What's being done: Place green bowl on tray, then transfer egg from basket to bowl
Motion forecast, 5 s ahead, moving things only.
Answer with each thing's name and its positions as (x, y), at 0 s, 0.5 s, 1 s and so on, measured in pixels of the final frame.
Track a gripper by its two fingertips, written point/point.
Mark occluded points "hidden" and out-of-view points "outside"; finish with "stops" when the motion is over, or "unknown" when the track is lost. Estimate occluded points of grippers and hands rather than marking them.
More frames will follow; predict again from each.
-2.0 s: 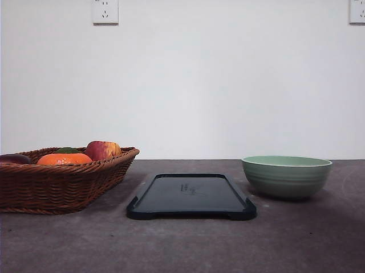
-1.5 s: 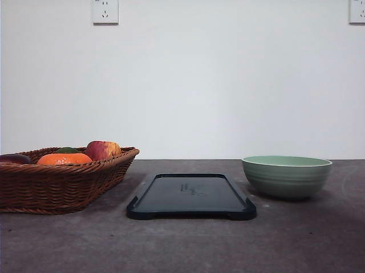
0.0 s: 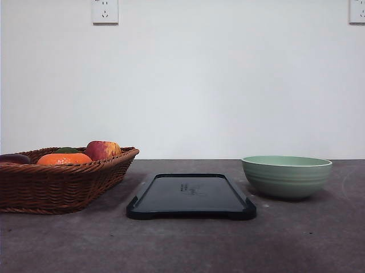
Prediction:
green bowl: (287, 177) (287, 177) (287, 177) (287, 177) (287, 177) (287, 177) (287, 177) (277, 164) (259, 138) (221, 134) (187, 155)
right gripper: outside outside (337, 31)/(364, 34) (337, 50)/(364, 54) (331, 90)/(362, 93) (322, 131)/(352, 134) (318, 158)/(338, 159) (307, 152)/(320, 153) (289, 125)/(297, 126) (251, 121)/(256, 122) (217, 143)/(221, 143)

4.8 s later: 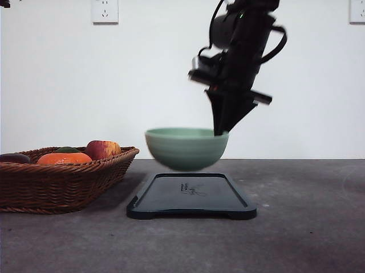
green bowl: (187, 149) (186, 165) (189, 170) stops
left gripper: (9, 6)/(21, 0) (9, 6)/(21, 0) (9, 6)/(21, 0) (9, 7)/(21, 0) (8, 7)/(21, 0) (9, 24)/(28, 15) (25, 87)/(55, 81) (41, 127)/(72, 124) (44, 144)/(76, 141) (42, 156)/(76, 152) (41, 168)/(75, 163)
right gripper: (217, 137)/(221, 138) (217, 155)/(221, 155) (218, 156)/(222, 157) (212, 129)/(222, 130) (213, 94)/(227, 97) (246, 79)/(263, 82) (299, 65)/(317, 68) (316, 56)/(335, 59) stops

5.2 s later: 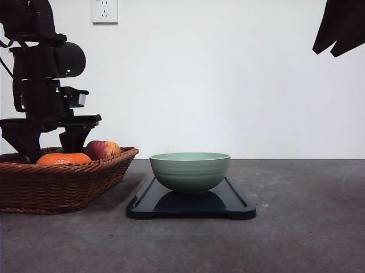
brown egg: hidden hidden hidden (98, 92) (127, 106) (168, 125) (189, 145) (191, 163) (190, 168) hidden hidden
left gripper: (40, 171)/(74, 166) (45, 171)/(68, 167) (46, 169)/(68, 165) (79, 106)/(103, 104) (116, 109)/(140, 106) (158, 129)/(181, 127) (180, 149)/(202, 147) (182, 166)/(205, 165) (182, 164)/(207, 161) (182, 135)/(210, 128) (160, 68)/(184, 52)
right gripper: (316, 53)/(335, 56) (316, 53)/(335, 56) (316, 53)/(335, 56) (320, 39)/(339, 43) (322, 31)/(341, 35) (324, 24)/(343, 29) (325, 21)/(344, 26) (325, 21)/(344, 26) (326, 19)/(344, 24) (327, 15)/(346, 20) (330, 9)/(349, 15)

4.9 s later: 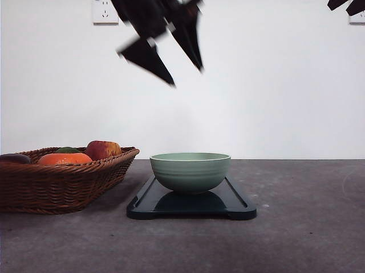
left gripper: (175, 86)/(202, 71) (120, 19)/(136, 0) (90, 24)/(102, 12) (59, 29)/(67, 23) (42, 31)/(49, 30) outside outside outside outside outside outside
right gripper: (330, 9)/(349, 15) (330, 9)/(349, 15) (329, 6)/(342, 11) (328, 4)/(336, 8) (327, 2)/(332, 6) (327, 2)/(332, 6) (327, 2)/(332, 6) (327, 2)/(332, 6) (341, 38)/(344, 42) outside outside

